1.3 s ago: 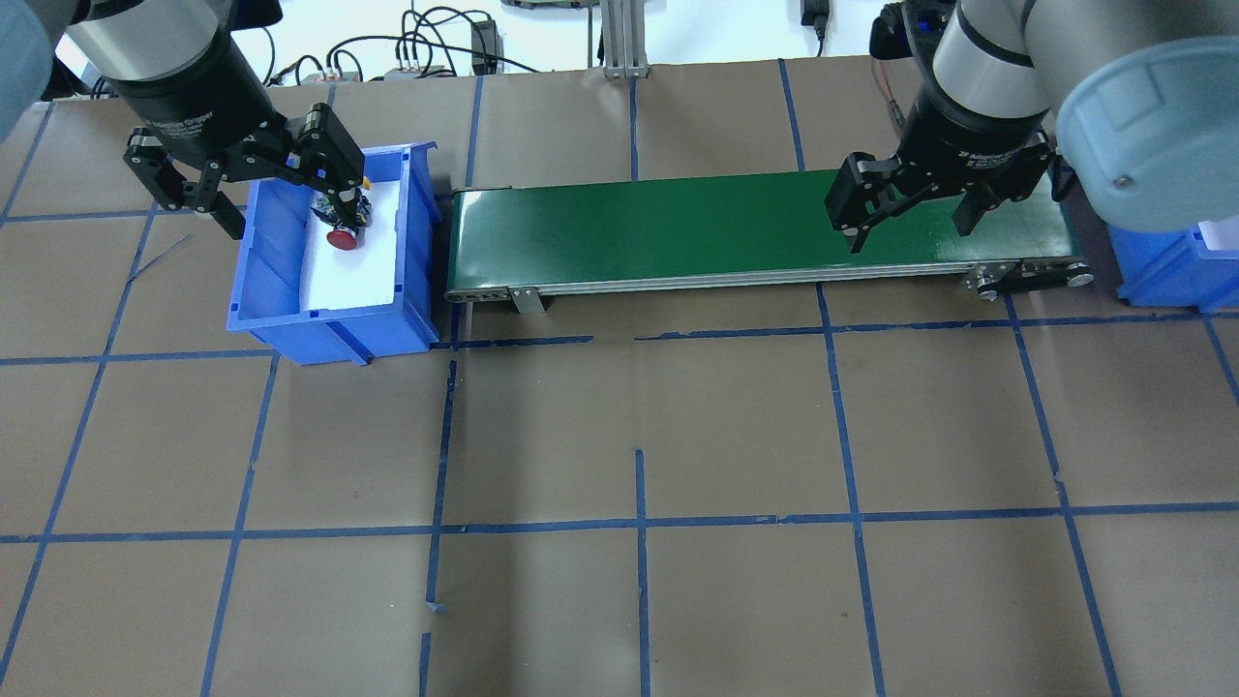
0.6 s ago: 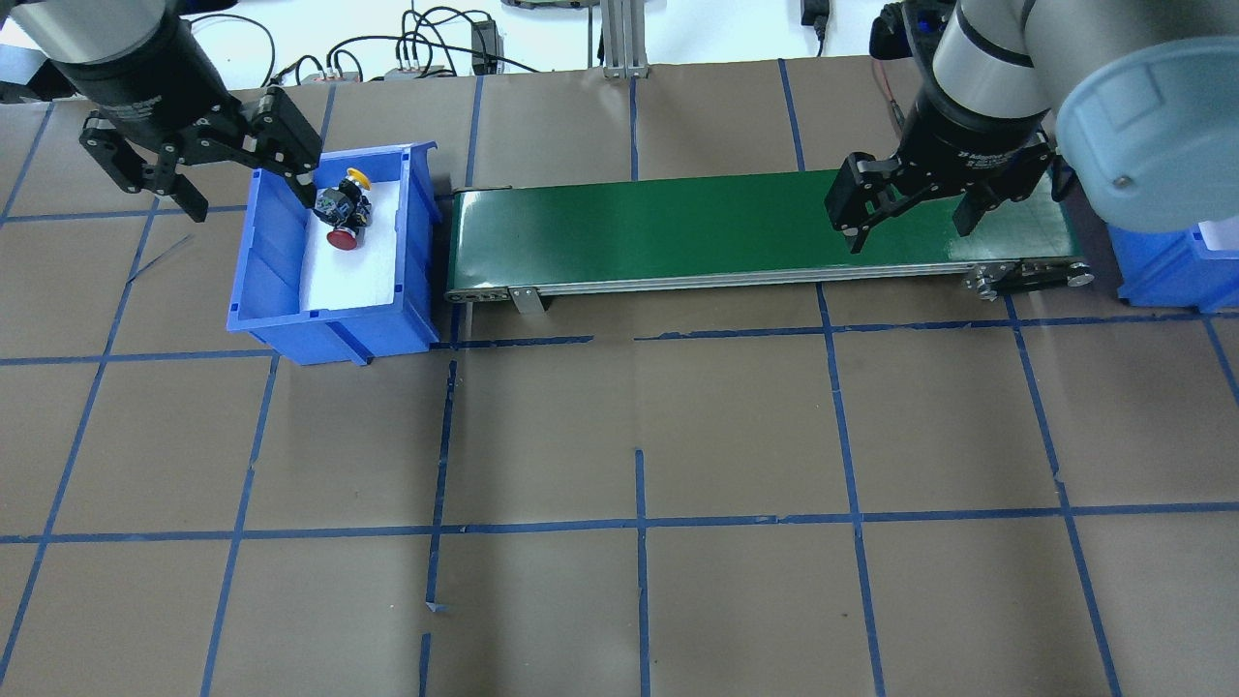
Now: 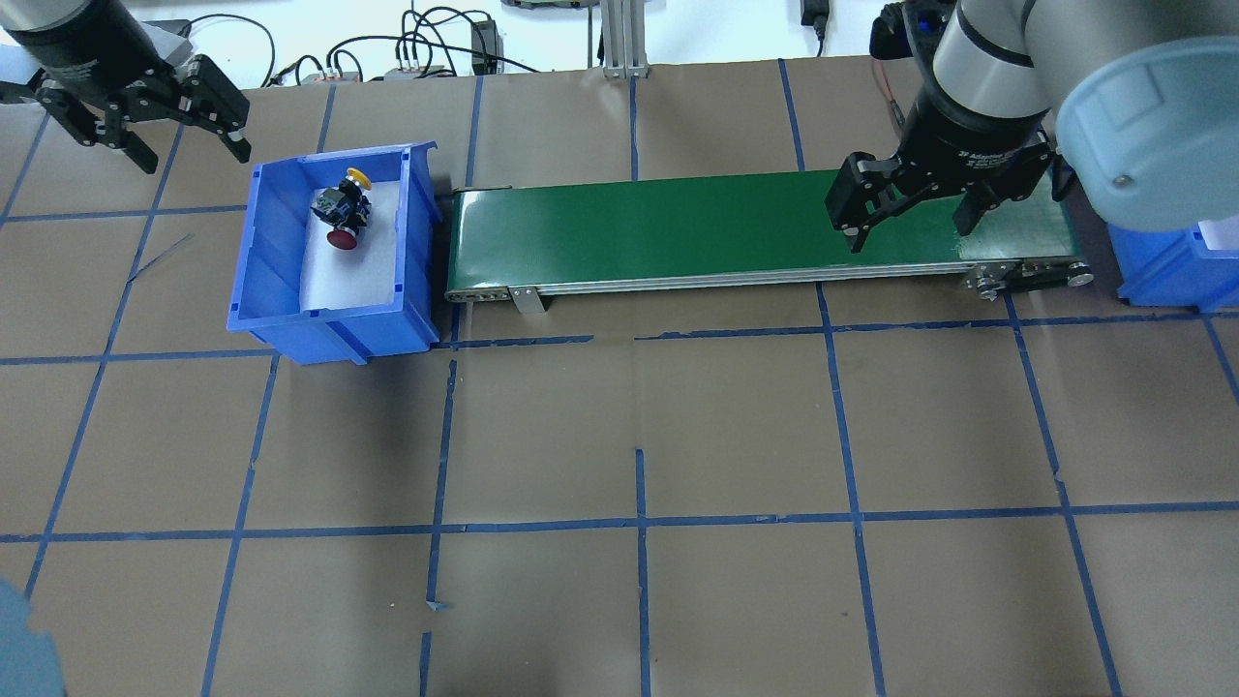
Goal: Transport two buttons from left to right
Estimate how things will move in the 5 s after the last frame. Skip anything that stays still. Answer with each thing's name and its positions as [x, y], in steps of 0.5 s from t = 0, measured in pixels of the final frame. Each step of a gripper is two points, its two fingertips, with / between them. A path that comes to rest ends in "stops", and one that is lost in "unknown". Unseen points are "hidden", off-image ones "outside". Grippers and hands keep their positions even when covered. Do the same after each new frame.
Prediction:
yellow push button: [341, 196] [341, 196] [341, 196] [341, 196] [341, 196] [341, 196] [341, 196] [341, 196] [346, 196] [335, 185] [351, 172]
robot's left gripper: [164, 165]/[249, 155] [239, 160]/[311, 155] [267, 165]/[333, 166] [286, 171]/[348, 179] [304, 169]/[363, 181] [320, 176]/[376, 191] [325, 188]/[380, 203] [330, 194]/[382, 208] [344, 199]/[371, 206] [334, 186]/[358, 192] [310, 166]/[338, 171]

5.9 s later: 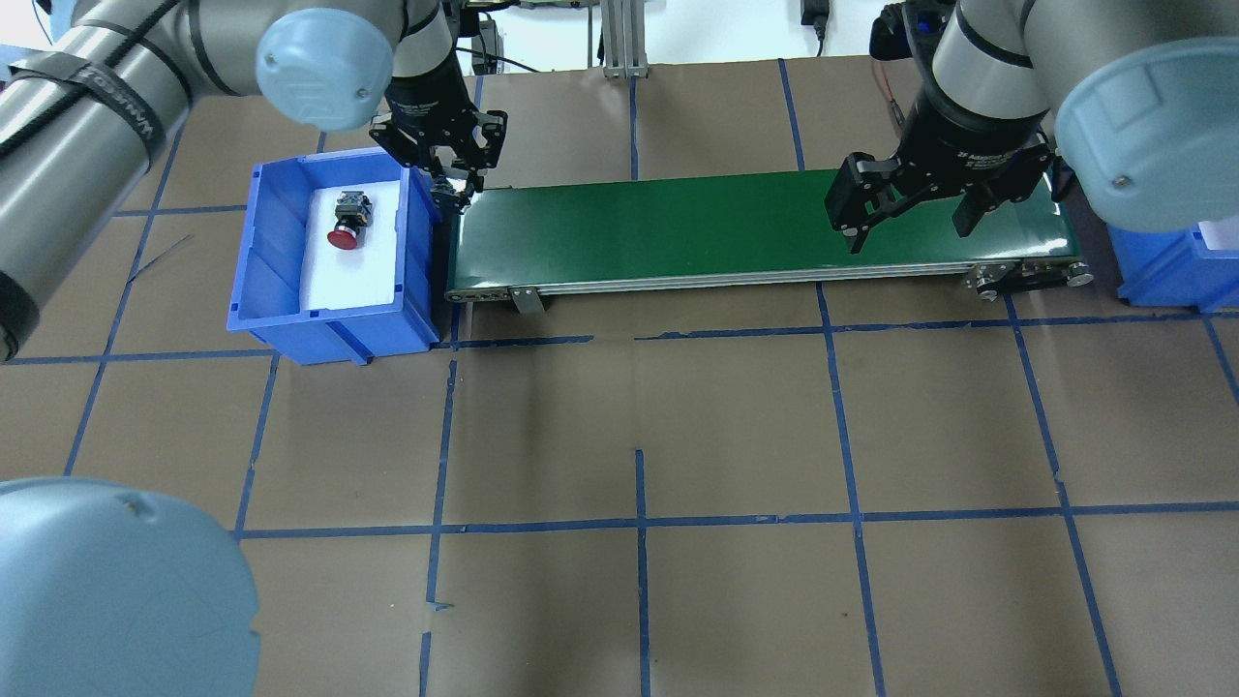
yellow push button: [449, 182] [502, 201] [531, 221] [544, 221] [555, 221] [564, 221] [574, 219] [583, 219] [593, 218] [603, 217] [612, 217]
robot's left gripper: [444, 186]/[476, 186] [491, 201]/[521, 200] [509, 208]/[543, 208] [468, 178]/[538, 176] [326, 153]/[398, 148] [290, 173]/[357, 169] [323, 190]/[369, 189] [334, 198]/[378, 199] stops

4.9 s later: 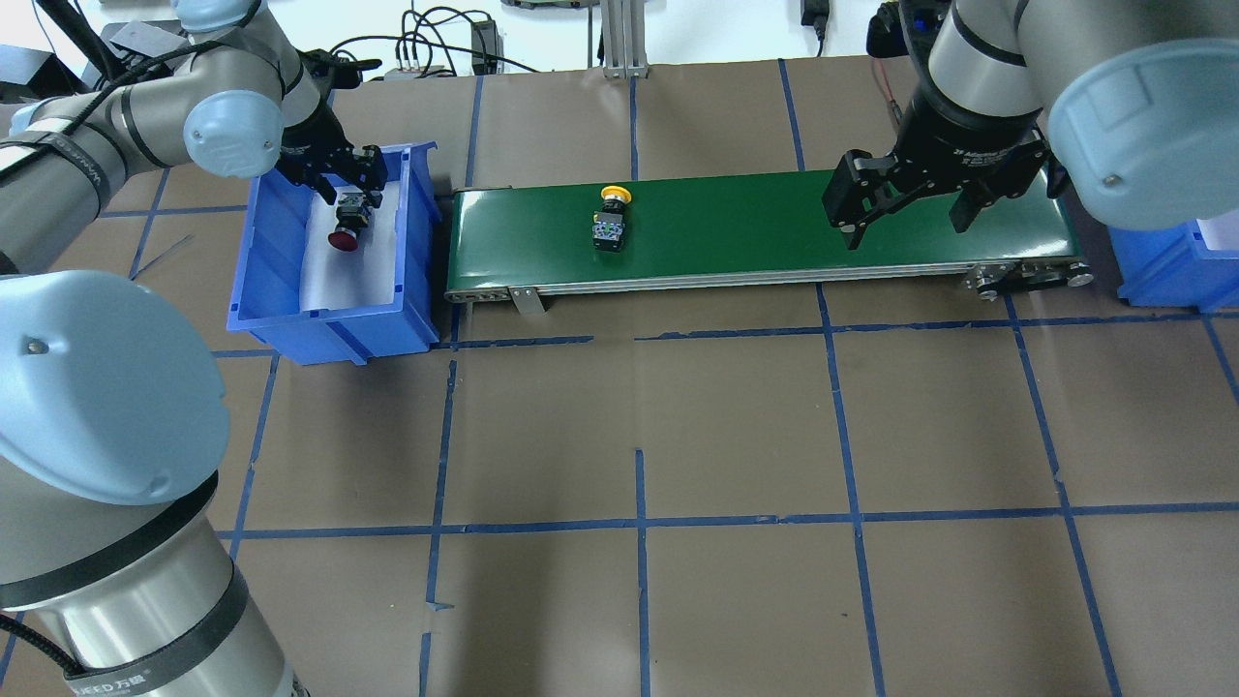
yellow push button: [610, 217] [618, 217] [629, 217] [639, 217] [649, 216] [659, 215] [668, 215] [678, 215] [688, 214] [697, 213] [706, 213]
red push button: [348, 221] [348, 221] [350, 221] [354, 218] [362, 203] [369, 188] [419, 189] [478, 202] [515, 210] [526, 211] [534, 211]
robot's left gripper: [334, 199]/[376, 202] [335, 203]/[377, 206] [337, 207]/[377, 209] [342, 209]/[368, 210] [313, 185]/[342, 185] [326, 170]/[361, 168] [418, 175]/[451, 173] [480, 189]/[509, 186] [486, 189]/[530, 184] [409, 157]/[484, 148] [270, 170]/[362, 160]
robot's right gripper: [853, 240]/[952, 225] [850, 241]/[950, 226] [841, 243]/[941, 228] [841, 246]/[940, 231] [826, 241]/[922, 232] [809, 221]/[899, 221] [774, 204]/[860, 207] [728, 208]/[809, 214] [696, 199]/[771, 206] [688, 190]/[759, 199] [688, 200]/[756, 209]

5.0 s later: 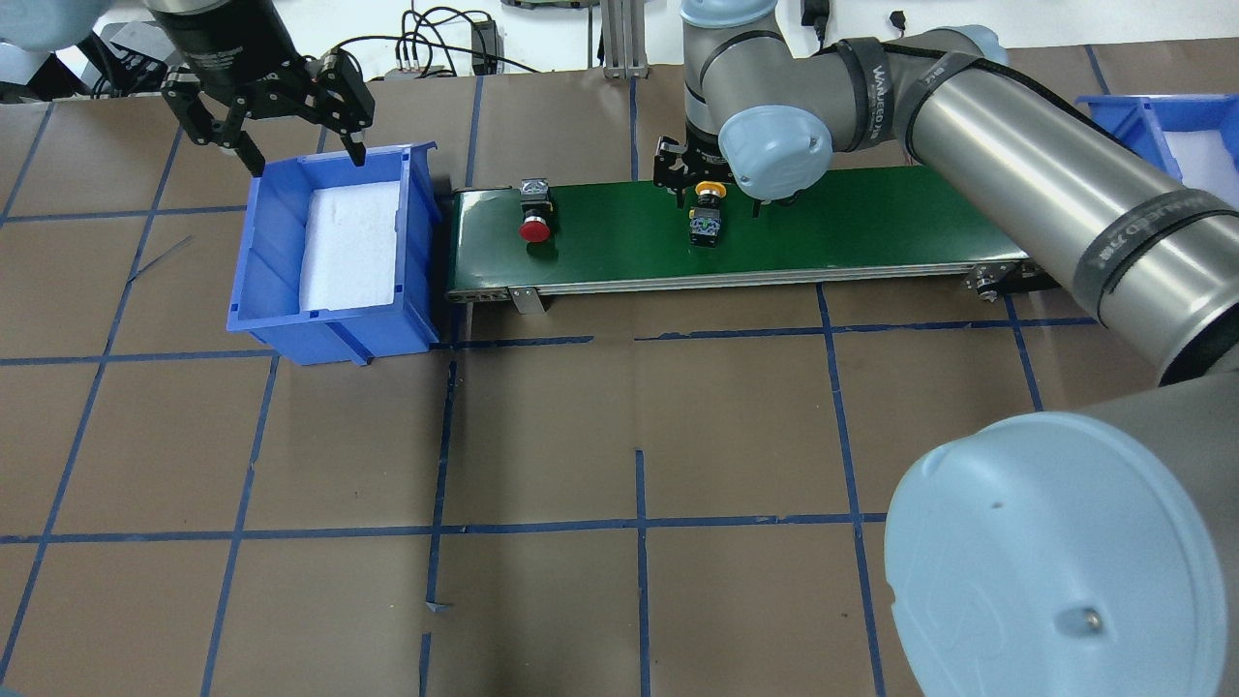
yellow push button: [707, 213] [713, 213] [719, 213] [812, 194] [932, 170] [1036, 155] hidden hidden [1233, 158] [1227, 172] [1226, 193]
red push button: [534, 211] [544, 210] [553, 209] [562, 209] [571, 209] [579, 209] [588, 208] [597, 207] [607, 207] [617, 207] [626, 206]
robot's left gripper: [267, 170]/[359, 161] [243, 182]/[339, 171] [245, 190]/[341, 180] [239, 184]/[337, 175] [244, 173]/[341, 165] [237, 151]/[336, 143] [242, 156]/[340, 147] [241, 161]/[339, 154] [245, 165]/[342, 160] stops
robot's right gripper: [688, 201]/[756, 210] [684, 213]/[749, 221] [702, 219]/[742, 222] [733, 207]/[763, 207] [866, 174]/[899, 169] [1090, 159]/[1126, 148] outside outside outside outside outside

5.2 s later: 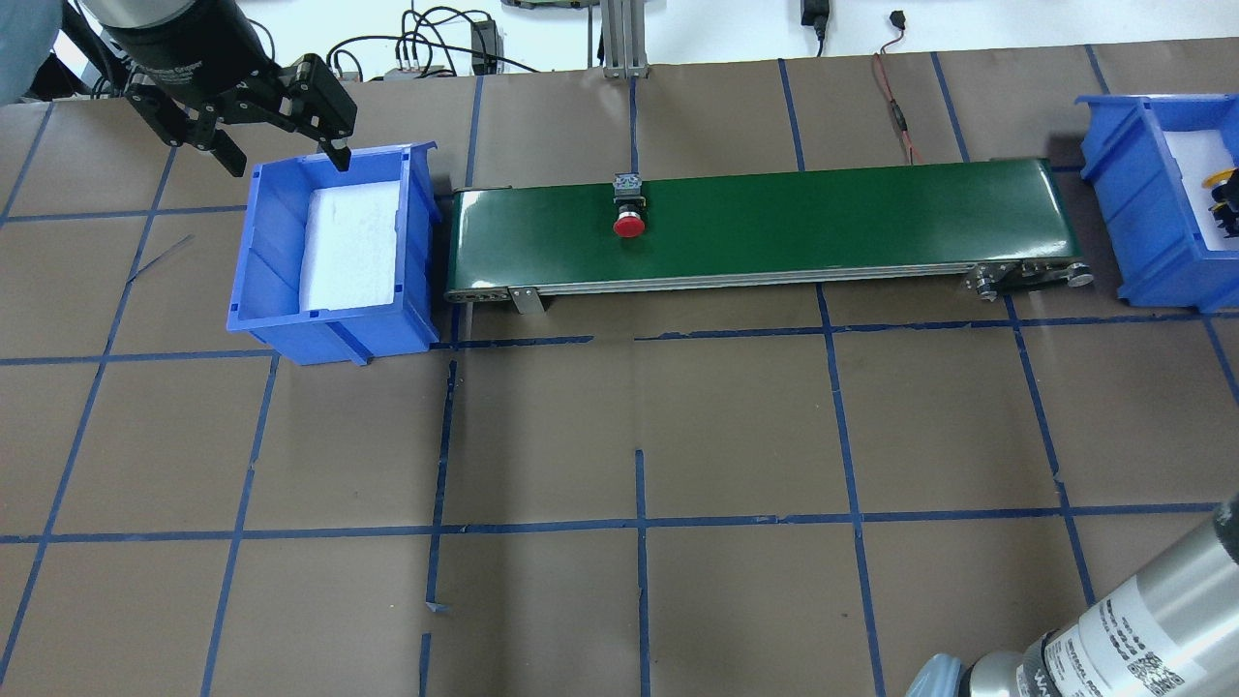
yellow push button: [1225, 199] [1218, 205] [1208, 213] [1206, 216] [1204, 219] [1204, 219] [1204, 219] [1204, 219] [1204, 219] hidden hidden
red push button: [629, 205] [637, 205] [647, 205] [657, 203] [666, 203] [674, 203] [684, 202] [692, 201] [700, 201] [711, 201] [723, 199]
robot's right gripper: [1237, 213]/outside [1227, 218]/outside [1217, 222]/outside [1210, 222]/outside [1212, 218]/outside outside [1203, 124]/outside [1008, 109]/[1055, 98] [865, 142]/[911, 134] [774, 151]/[825, 152] [737, 145]/[789, 147]

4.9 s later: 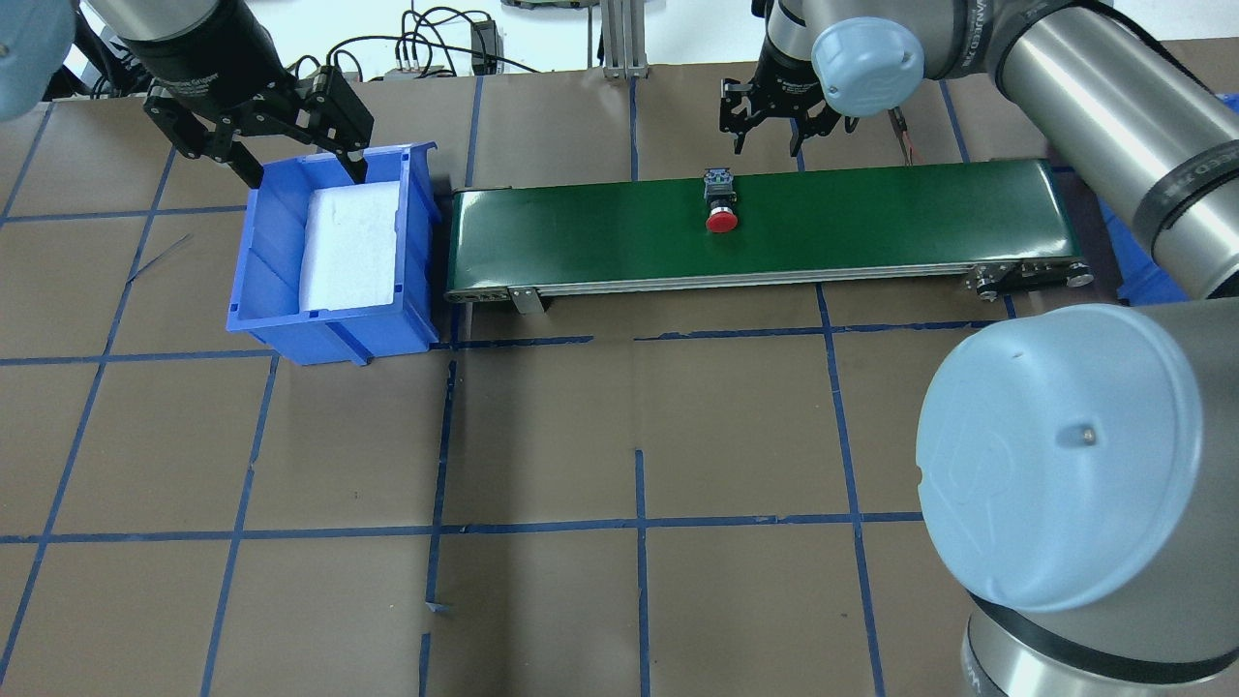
red push button: [720, 199] [731, 199] [741, 199] [757, 195] [821, 180] [952, 154] [1193, 155] hidden hidden hidden [1214, 159]
robot's left gripper: [265, 182]/[360, 177] [265, 185]/[360, 180] [264, 198]/[360, 193] [263, 213]/[359, 210] [261, 228]/[358, 224] stops
robot's right gripper: [740, 145]/[791, 148] [730, 157]/[782, 158] [720, 174]/[771, 174] [725, 179]/[770, 178] [792, 158]/[821, 155] [963, 131]/[994, 124] [1185, 139]/[1217, 129] outside outside outside [1195, 142]/[1222, 133]

